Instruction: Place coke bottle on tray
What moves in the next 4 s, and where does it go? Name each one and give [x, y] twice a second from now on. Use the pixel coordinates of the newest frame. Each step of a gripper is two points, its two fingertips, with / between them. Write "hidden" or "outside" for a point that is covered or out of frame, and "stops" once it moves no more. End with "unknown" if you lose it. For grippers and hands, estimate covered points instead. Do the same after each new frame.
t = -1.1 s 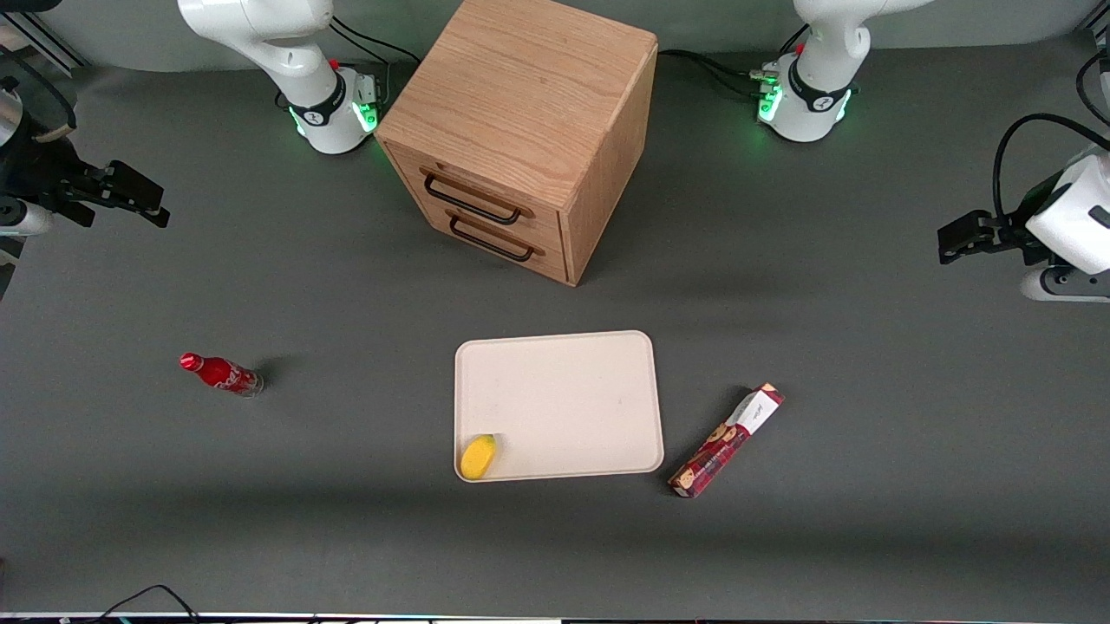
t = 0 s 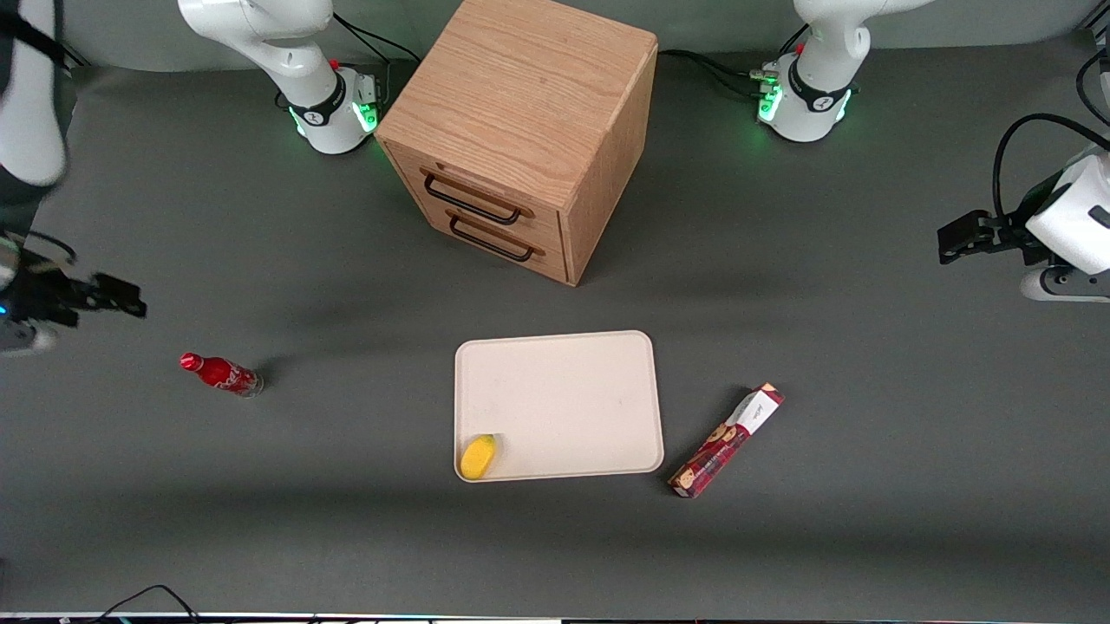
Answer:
red coke bottle: [225, 374] [225, 374] [225, 374] [255, 358] [292, 337] [329, 318] [376, 339] [422, 360] [468, 381]
left gripper: [146, 312]/[141, 291] [210, 346]/[212, 327] [216, 360]/[219, 343] [241, 345]/[245, 328] [275, 323]/[280, 306] [310, 302]/[316, 285] [358, 328]/[365, 311] [406, 353]/[414, 338] [454, 378]/[463, 364]

